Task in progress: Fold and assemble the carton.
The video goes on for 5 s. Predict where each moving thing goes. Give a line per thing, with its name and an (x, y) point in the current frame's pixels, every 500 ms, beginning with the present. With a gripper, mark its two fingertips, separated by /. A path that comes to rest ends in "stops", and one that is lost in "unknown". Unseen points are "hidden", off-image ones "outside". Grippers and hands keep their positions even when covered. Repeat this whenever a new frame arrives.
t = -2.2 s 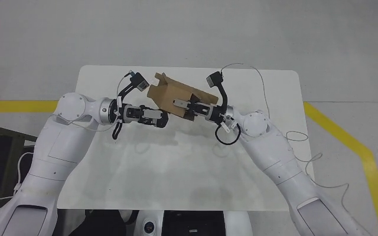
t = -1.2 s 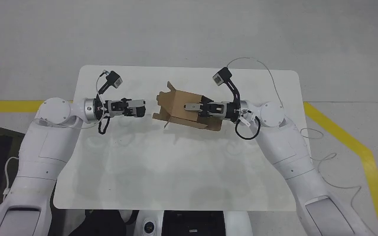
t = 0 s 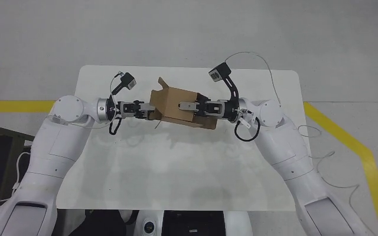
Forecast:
brown cardboard carton: (180, 107) (177, 109) (176, 109) (179, 104) (181, 102) (176, 107) (177, 104) (186, 91) (187, 89) (182, 97) (176, 104)
robot's right gripper: (178, 106)/(178, 106) (173, 111)/(173, 111) (172, 112)/(172, 112) (178, 102)/(178, 102) (178, 103)/(178, 103) (173, 108)/(173, 108) (172, 109)/(172, 109) (188, 89)/(188, 89) (184, 88)/(184, 88) (176, 101)/(176, 101) (172, 105)/(172, 105)

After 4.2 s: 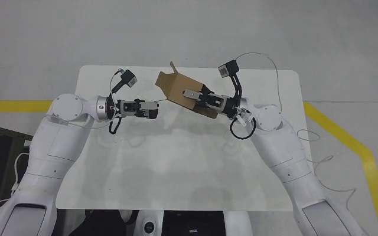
brown cardboard carton: (185, 93) (180, 100) (175, 105) (175, 104) (176, 108) (172, 116) (173, 112) (172, 112) (170, 113) (171, 113) (176, 108)
robot's left gripper: (158, 111)/(158, 105) (159, 110)/(158, 105) (161, 113)/(161, 109) (162, 115)/(162, 111) (155, 111)/(154, 105) (145, 102)/(144, 92) (149, 108)/(148, 100) (152, 113)/(152, 108) (156, 113)/(156, 110) (157, 115)/(158, 112) (150, 107)/(150, 102)
robot's right gripper: (183, 92)/(183, 92) (174, 104)/(174, 104) (172, 106)/(172, 106) (173, 104)/(173, 104) (174, 105)/(174, 105) (170, 117)/(170, 117) (170, 112)/(170, 112) (168, 112)/(168, 112) (168, 113)/(168, 113) (166, 115)/(166, 115) (173, 107)/(173, 107)

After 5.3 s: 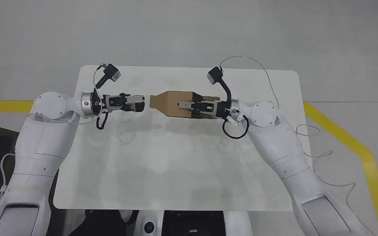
brown cardboard carton: (181, 104) (179, 106) (177, 109) (177, 110) (177, 109) (177, 108) (176, 108) (176, 109) (177, 108) (187, 109) (194, 119)
robot's left gripper: (144, 104)/(143, 98) (142, 97)/(150, 99) (136, 97)/(152, 102) (138, 99)/(152, 104) (143, 102)/(156, 108) (148, 108)/(158, 111) (153, 109)/(160, 111) (156, 110)/(163, 110) (154, 108)/(161, 108) (145, 101)/(152, 104) (141, 91)/(154, 117)
robot's right gripper: (177, 104)/(177, 104) (174, 107)/(174, 107) (173, 108)/(173, 108) (171, 110)/(171, 110) (170, 109)/(170, 109) (170, 107)/(170, 107) (169, 108)/(169, 108) (169, 109)/(169, 109) (170, 108)/(170, 108) (180, 106)/(180, 106) (186, 114)/(186, 115)

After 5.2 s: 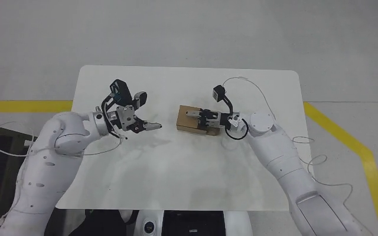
brown cardboard carton: (193, 120) (193, 120) (193, 120) (193, 120) (193, 120) (193, 120) (192, 122) (193, 125) (194, 128) (196, 129) (198, 130)
robot's left gripper: (146, 95)/(161, 127) (157, 94)/(172, 130) (161, 94)/(176, 130) (170, 100)/(174, 137) (183, 99)/(185, 135) (187, 98)/(188, 133) (188, 100)/(188, 136) (188, 103)/(187, 138) (188, 104)/(187, 140) (187, 102)/(189, 137) (188, 103)/(190, 139)
robot's right gripper: (187, 112)/(188, 118) (194, 110)/(196, 120) (199, 118)/(200, 126) (200, 126)/(205, 136) (202, 128)/(205, 138) (202, 122)/(203, 132) (200, 115)/(199, 127) (196, 110)/(194, 123) (195, 113)/(193, 125) (205, 122)/(203, 133) (217, 127)/(216, 135)

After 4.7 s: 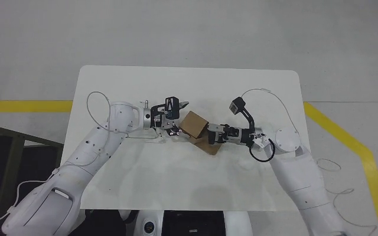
robot's right gripper: (209, 126)/(206, 136) (220, 123)/(219, 132) (209, 129)/(208, 135) (202, 127)/(200, 135) (200, 119)/(197, 129) (197, 113)/(194, 125) (199, 115)/(197, 126) (210, 117)/(208, 127) (222, 132)/(223, 141) (220, 131)/(218, 142) (218, 127)/(214, 139)

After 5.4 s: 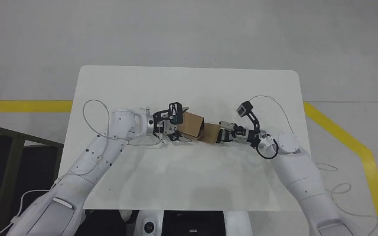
robot's right gripper: (221, 123)/(212, 135) (215, 121)/(205, 133) (209, 119)/(201, 131) (208, 120)/(202, 130) (204, 122)/(201, 130) (202, 127)/(202, 131) (202, 129)/(202, 132) (201, 129)/(202, 132) (203, 130)/(203, 132) (201, 130)/(202, 132) (198, 129)/(200, 131)

